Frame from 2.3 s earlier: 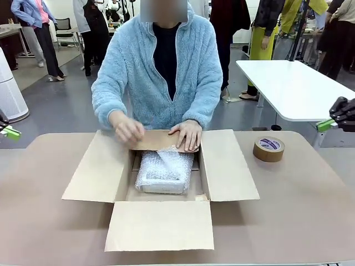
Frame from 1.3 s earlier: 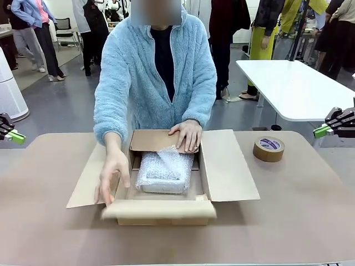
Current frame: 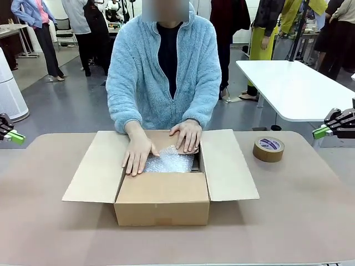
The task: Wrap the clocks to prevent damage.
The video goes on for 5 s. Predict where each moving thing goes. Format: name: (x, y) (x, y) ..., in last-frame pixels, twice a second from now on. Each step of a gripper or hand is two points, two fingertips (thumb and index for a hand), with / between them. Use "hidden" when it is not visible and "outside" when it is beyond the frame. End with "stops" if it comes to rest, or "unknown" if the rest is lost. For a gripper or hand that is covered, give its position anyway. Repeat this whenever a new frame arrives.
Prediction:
hand on the right: (170, 134)/(177, 148) (187, 125)/(191, 131) (203, 133)/(206, 140) (202, 134)/(205, 141) outside outside outside outside outside outside outside
robot's right gripper: (314, 136)/(314, 136) (314, 136)/(314, 136) (314, 136)/(314, 136) (311, 138)/(312, 138) (281, 153)/(281, 153) (269, 157)/(269, 157) (270, 157)/(270, 157) (249, 172)/(249, 173) (233, 173)/(233, 173) (225, 162)/(225, 162) (214, 154)/(214, 154)

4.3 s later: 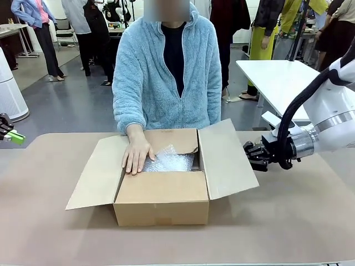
hand on the left: (154, 160)/(139, 172) (154, 160)/(139, 172) (154, 161)/(139, 172) (154, 161)/(139, 172) (155, 161)/(140, 172) (155, 160)/(141, 172) (157, 108)/(159, 111) (139, 128)/(138, 134) (133, 136)/(130, 144) (135, 137)/(132, 144) (138, 136)/(136, 143)
robot's left gripper: (23, 142)/(23, 142) (23, 142)/(23, 142) (23, 142)/(23, 142) (23, 142)/(23, 142) (23, 142)/(23, 142) (23, 142)/(23, 142) (23, 142)/(23, 142) (23, 142)/(23, 142) (29, 146)/(29, 146) (61, 164)/(61, 164) (77, 180)/(77, 180)
robot's right gripper: (229, 165)/(229, 165) (218, 158)/(218, 158) (209, 146)/(209, 146) (196, 152)/(196, 152) (193, 156)/(193, 156) stops

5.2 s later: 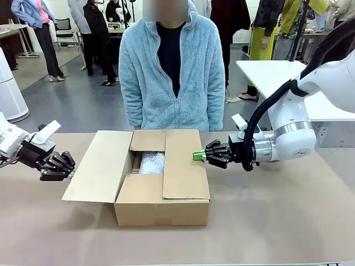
brown packing tape roll: (269, 149) (269, 149) (269, 149) (269, 149) (269, 149) (269, 149) (269, 149) hidden hidden (184, 102) (172, 111)
hand on the left: (140, 136)/(137, 143) (142, 136)/(139, 143) (142, 136)/(139, 143) (142, 136)/(139, 143) (142, 136)/(139, 143) (142, 135)/(139, 143) (141, 135)/(139, 142) (147, 133)/(144, 140) (163, 113)/(160, 121) (176, 87)/(175, 94) (168, 103)/(168, 108)
hand on the right: outside outside outside outside outside outside (258, 137)/(270, 139) (249, 134)/(259, 138) (223, 117)/(229, 122) (189, 95)/(189, 100) (174, 101)/(178, 107)
robot's left gripper: (81, 180)/(81, 180) (95, 164)/(95, 164) (104, 152)/(104, 152) (123, 140)/(123, 140) (132, 152)/(132, 152) (137, 155)/(137, 155) (137, 158)/(137, 158) stops

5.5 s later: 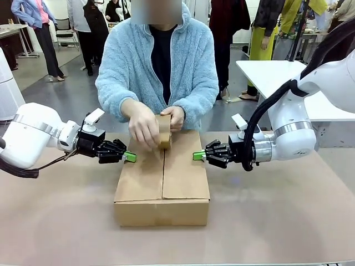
brown packing tape roll: (164, 132) (163, 134) (162, 136) (161, 131) (161, 125) (161, 120) (163, 117) (164, 114) (166, 122) (166, 127) (167, 129)
hand on the left: (158, 137)/(159, 145) (159, 168)/(158, 176) (160, 199)/(157, 208) (167, 202)/(161, 215) (176, 198)/(166, 215) (184, 194)/(170, 215) (184, 194)/(170, 215) (184, 193)/(170, 214) (184, 193)/(170, 215) (185, 174)/(173, 196) (178, 138)/(177, 151)
hand on the right: (161, 114)/(170, 124) (161, 117)/(170, 127) (161, 121)/(170, 130) (160, 116)/(169, 126) (160, 110)/(167, 119) (159, 105)/(167, 114) (160, 103)/(169, 111) (162, 101)/(170, 109) (165, 112)/(171, 118) (165, 119)/(172, 125) (164, 119)/(172, 126)

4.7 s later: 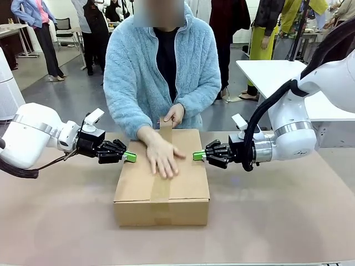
brown cardboard box: (162, 177) (162, 177) (162, 177) (162, 177) (162, 177) (162, 177) (162, 177) (162, 177) (162, 177) (162, 174) (163, 156)
brown packing tape roll: (166, 128) (167, 129) (177, 121) hidden (258, 148) stops
hand on the left: (185, 156)/(177, 173) (174, 126)/(176, 136) (172, 130)/(177, 136) (170, 129)/(175, 133) (158, 130)/(157, 136) (142, 133)/(138, 140) (135, 134)/(133, 141) (139, 130)/(135, 137) (132, 133)/(130, 147) (130, 131)/(125, 149) (139, 116)/(130, 133)
hand on the right: (165, 120)/(172, 126) (164, 119)/(172, 126) (175, 109)/(184, 116) (228, 129)/(237, 132) (234, 130)/(240, 133) outside outside (199, 122)/(204, 126) (200, 130)/(205, 144) (196, 130)/(203, 149) (192, 115)/(202, 131)
robot's left gripper: (136, 159)/(136, 159) (136, 159)/(136, 159) (136, 159)/(136, 159) (136, 159)/(136, 159) (136, 159)/(136, 159) (127, 148)/(127, 148) (85, 138)/(85, 138) (64, 132)/(64, 132) (64, 132)/(64, 132) (64, 132)/(64, 132) (60, 134)/(65, 129)
robot's right gripper: (193, 157)/(193, 157) (193, 157)/(193, 157) (193, 157)/(193, 157) (193, 157)/(193, 157) (193, 157)/(193, 157) (197, 147)/(197, 147) (230, 138)/(230, 138) (250, 126)/(250, 126) (250, 126)/(251, 126) (250, 126)/(250, 126) (252, 116)/(255, 129)

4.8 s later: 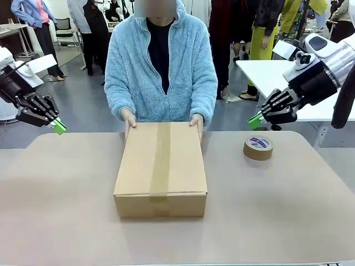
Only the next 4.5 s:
brown cardboard box: (161, 171) (165, 134) (222, 106) (253, 88) (272, 83) (288, 81) (295, 83) (301, 86) (305, 88) (305, 88)
hand on the left: (134, 126)/(126, 143) (145, 101)/(135, 117) (181, 86)/(182, 100) (222, 80)/(229, 91) (251, 79)/(259, 88) (278, 81)/(284, 88) (284, 85)/(291, 91) (290, 89)/(297, 95) (293, 91)/(301, 96) (293, 91)/(301, 96)
hand on the right: (191, 124)/(200, 141) (195, 101)/(204, 115) (220, 83)/(232, 92) (235, 70)/(244, 77) (248, 68)/(255, 74) (260, 69)/(266, 74) (266, 72)/(273, 77) (272, 75)/(279, 80) (275, 77)/(283, 82) (275, 76)/(283, 82)
robot's left gripper: (62, 133)/(65, 131) (54, 135)/(67, 124) (52, 135)/(66, 123) (49, 134)/(65, 121) (50, 134)/(65, 120) (57, 116)/(67, 110) (53, 99)/(59, 96) stops
robot's right gripper: (250, 124)/(251, 127) (251, 115)/(253, 124) (251, 111)/(255, 127) (252, 112)/(257, 130) (254, 111)/(258, 129) (269, 93)/(270, 98) (277, 88)/(276, 89) stops

